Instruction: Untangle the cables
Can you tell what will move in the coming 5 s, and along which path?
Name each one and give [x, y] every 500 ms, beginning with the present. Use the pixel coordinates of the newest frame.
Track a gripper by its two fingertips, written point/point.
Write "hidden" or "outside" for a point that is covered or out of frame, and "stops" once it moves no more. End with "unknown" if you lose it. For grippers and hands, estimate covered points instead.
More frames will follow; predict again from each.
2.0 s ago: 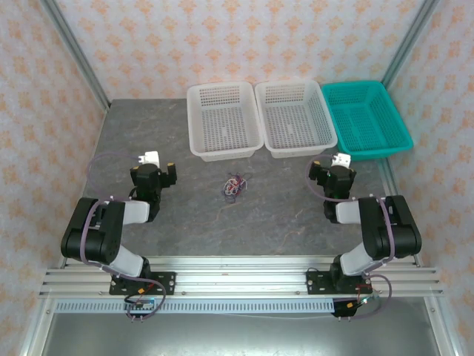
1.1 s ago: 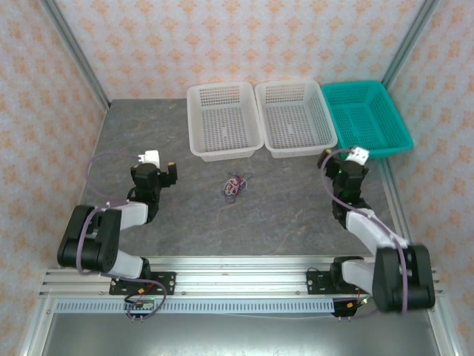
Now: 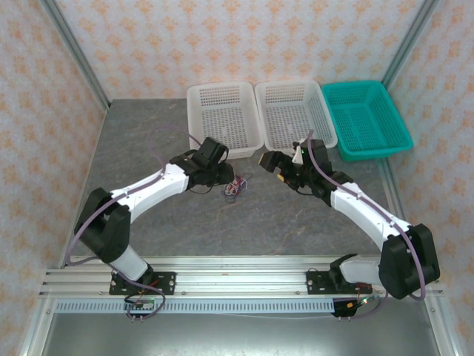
dark purple cable: [236, 185] [236, 185] [236, 185] [236, 185] [236, 186] [236, 188] [235, 184] [242, 179] [244, 180] [253, 186] [259, 190]
purple cable: [234, 189] [234, 189] [234, 189] [234, 189] [235, 191] [236, 193] [243, 192] [257, 191] hidden [278, 200] [278, 200]
red cable: [235, 185] [235, 185] [235, 185] [235, 185] [235, 187] [236, 191] [243, 191] [258, 190] hidden [279, 204] [278, 203]
white cable: [233, 186] [233, 186] [233, 186] [233, 186] [234, 188] [236, 191] [242, 192] [257, 191] hidden [278, 205] [277, 204]
robot's left gripper: [222, 177]/[230, 175] [223, 175]/[230, 173] [225, 169]/[229, 168] [227, 171]/[231, 170] [228, 171]/[228, 171] [228, 168]/[228, 168] [222, 153]/[222, 153] [179, 147]/[179, 147] [196, 158]/[196, 158] [144, 159]/[144, 159] [203, 179]/[212, 180]
robot's right gripper: [261, 162]/[278, 174] [265, 164]/[282, 176] [266, 163]/[284, 176] [267, 163]/[284, 175] [262, 166]/[281, 176] [234, 175]/[252, 177] [248, 188]/[248, 188] [283, 188]/[284, 189] [250, 181]/[268, 177] [272, 183]/[273, 183] [265, 181]/[266, 181]

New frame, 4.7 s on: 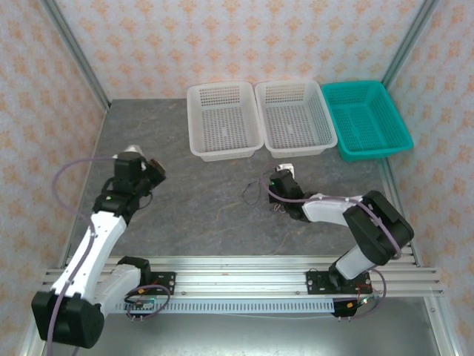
dark purple cable: [259, 190] [259, 190] [259, 190] [253, 189] [236, 188] [233, 188] [239, 189] [224, 183] [234, 184] [246, 180] [250, 181]
purple cable: [278, 200] [277, 200] [276, 199] [273, 198] [267, 196] [264, 194] [261, 192] [260, 183] [266, 184] [269, 182] [263, 183]
red cable: [279, 204] [278, 203] [276, 202] [274, 200] [269, 198] [265, 195] [262, 193] [261, 184] [269, 185] [272, 182] [265, 183]
white cable: [278, 205] [277, 204] [275, 202] [272, 201] [268, 198] [264, 196] [261, 193] [261, 183] [268, 184] [271, 182] [265, 182]
robot's left gripper: [160, 168]/[160, 168] [229, 177]/[238, 184] [256, 181]/[259, 185] [244, 171]/[244, 171] [211, 168]/[211, 168] [225, 164]/[225, 164] [226, 168]/[226, 168] [190, 164]/[191, 164] [189, 179]/[189, 179] [205, 186]/[219, 192] [226, 175]/[240, 193]
robot's right gripper: [277, 186]/[279, 186] [261, 179]/[262, 178] [260, 183]/[261, 182] [265, 182]/[270, 182] [260, 176]/[265, 177] [256, 186]/[274, 185] [261, 193]/[278, 192] [264, 188]/[264, 188] [279, 185]/[279, 185] [279, 181]/[279, 181] [271, 186]/[272, 186]

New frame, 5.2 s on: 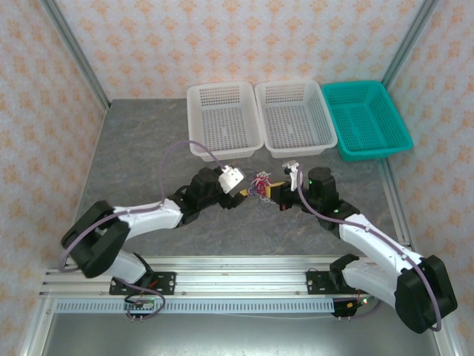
dark purple cable: [250, 185] [250, 182] [247, 173] [239, 177] [235, 183] [234, 188] [232, 187] [230, 186] [220, 185] [209, 185] [201, 186]
purple cable: [258, 186] [263, 183] [282, 176] [292, 182] [286, 189] [264, 197] [264, 197] [264, 198] [274, 195] [286, 191] [283, 193]
red cable: [261, 185] [266, 183] [284, 177] [294, 182] [288, 189] [265, 197] [265, 198] [266, 199] [281, 196] [304, 194] [309, 197]
white cable: [261, 185] [265, 183] [283, 176] [291, 181] [285, 188] [263, 195] [262, 195] [262, 196] [276, 192] [293, 189] [286, 194]
robot's left gripper: [231, 173]/[245, 190] [246, 164]/[247, 165] [229, 158]/[229, 158] [212, 167]/[212, 168] [207, 163]/[207, 163] [214, 171]/[214, 171] [211, 171]/[211, 171] [208, 171]/[208, 171] [184, 176]/[184, 176] [171, 180]/[172, 180] [147, 189]/[147, 188]
robot's right gripper: [268, 188]/[268, 188] [270, 185]/[270, 185] [297, 179]/[297, 179] [311, 185]/[312, 185] [297, 191]/[306, 201] [266, 182]/[281, 184] [258, 183]/[269, 181] [267, 182]/[267, 182] [314, 183]/[314, 183] [351, 196]/[351, 196] [375, 200]/[375, 200]

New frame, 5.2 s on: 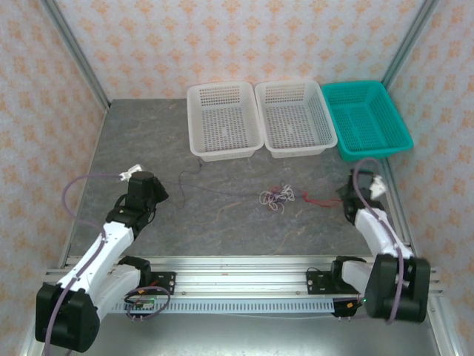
dark purple cable: [199, 187] [208, 190] [208, 190] [206, 188] [200, 185] [195, 183] [197, 187] [200, 191] [200, 191] [196, 186] [188, 191]
purple cable: [277, 195] [270, 187] [269, 188] hidden [275, 177] [276, 182] [267, 187] [257, 191] [257, 191] [274, 183] [317, 193]
red cable: [307, 200] [289, 206] [293, 217] [293, 217] [294, 219] [294, 217] [293, 216] [293, 214] [293, 214] [293, 214] [299, 214]
white cable: [277, 197] [269, 187] [267, 189] [269, 186] [276, 179] [283, 184] [278, 190] [271, 197] [278, 197] [293, 198] [319, 205]
robot's left gripper: [155, 186]/[155, 186] [179, 186]/[179, 185] [179, 185]/[179, 185] [178, 184]/[178, 184] [164, 184]/[164, 184] [147, 187]/[147, 187] [165, 190]/[165, 190] [165, 189]/[165, 189] [165, 189]/[165, 189] [152, 192]/[152, 192] [130, 198]/[131, 198]
robot's right gripper: [354, 195]/[354, 195] [304, 174]/[320, 180] [260, 194]/[275, 190] [259, 196]/[269, 193] [284, 193]/[284, 193] [330, 196]/[330, 196] [282, 184]/[299, 188] [265, 187]/[277, 189] [267, 178]/[276, 180] [294, 178]/[294, 178] [349, 193]/[349, 193]

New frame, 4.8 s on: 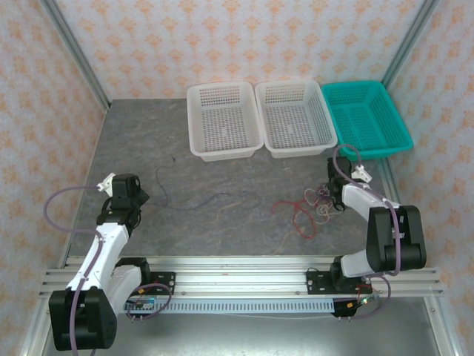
dark purple cable: [189, 193] [187, 188] [187, 150] [202, 71] [225, 111] [227, 124] [227, 130] stops
purple cable: [324, 193] [306, 194] [302, 195] [304, 198] [301, 197] [284, 193] [259, 198] [247, 204] [247, 205] [247, 205] [248, 194]
red cable: [299, 214] [300, 213] [298, 215] [297, 218] [296, 218] [293, 219] [286, 216] [281, 214] stops
white cable: [321, 205] [317, 205] [313, 205] [314, 205] [310, 203] [291, 196] [265, 199] [253, 203] [253, 203] [253, 204] [253, 198]
robot's left gripper: [131, 194]/[132, 194] [146, 189]/[146, 189] [157, 94]/[157, 93] [182, 20]/[182, 19] [204, 72]/[205, 72] [194, 103]/[211, 95] [210, 153]/[224, 152] [221, 183]/[234, 179] [231, 187]/[236, 185] [238, 188]/[238, 188] [226, 177]/[226, 177]
robot's right gripper: [344, 191]/[344, 191] [323, 187]/[323, 187] [317, 187]/[317, 187] [320, 188]/[320, 188] [321, 191]/[321, 191] [309, 182]/[309, 182] [250, 186]/[254, 186] [253, 180]/[264, 179] [253, 184]/[264, 184] [244, 195]/[257, 195] [255, 187]/[255, 187]

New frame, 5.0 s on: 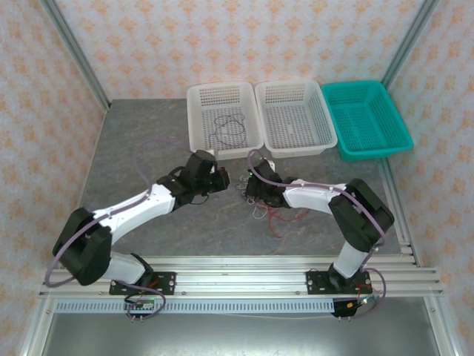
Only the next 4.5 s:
purple cable: [248, 194] [269, 194] [258, 198] [258, 200] [257, 202] [257, 203] [257, 203] [249, 196] [226, 195] [218, 196]
red cable: [281, 216] [291, 216] [290, 217] [290, 218] [290, 218] [292, 217] [293, 217] [293, 218] [289, 216] [286, 217]
white cable: [253, 198] [270, 197] [263, 200] [262, 201] [261, 202] [261, 201] [261, 203] [255, 198] [244, 195] [236, 194]
robot's left gripper: [227, 177]/[227, 177] [187, 160]/[187, 160] [228, 186]/[239, 178] [233, 192]/[240, 185] [238, 192]/[238, 192] [242, 187]/[242, 187] [237, 199]/[237, 199] [227, 178]/[227, 178] [183, 169]/[183, 169] [189, 179]/[189, 179]
robot's right gripper: [255, 187]/[255, 187] [282, 189]/[282, 189] [263, 194]/[263, 194] [261, 194]/[261, 194] [259, 195]/[262, 195] [255, 172]/[266, 173] [247, 187]/[265, 187] [267, 190]/[277, 192] [290, 186]/[293, 188] [246, 194]/[264, 184]

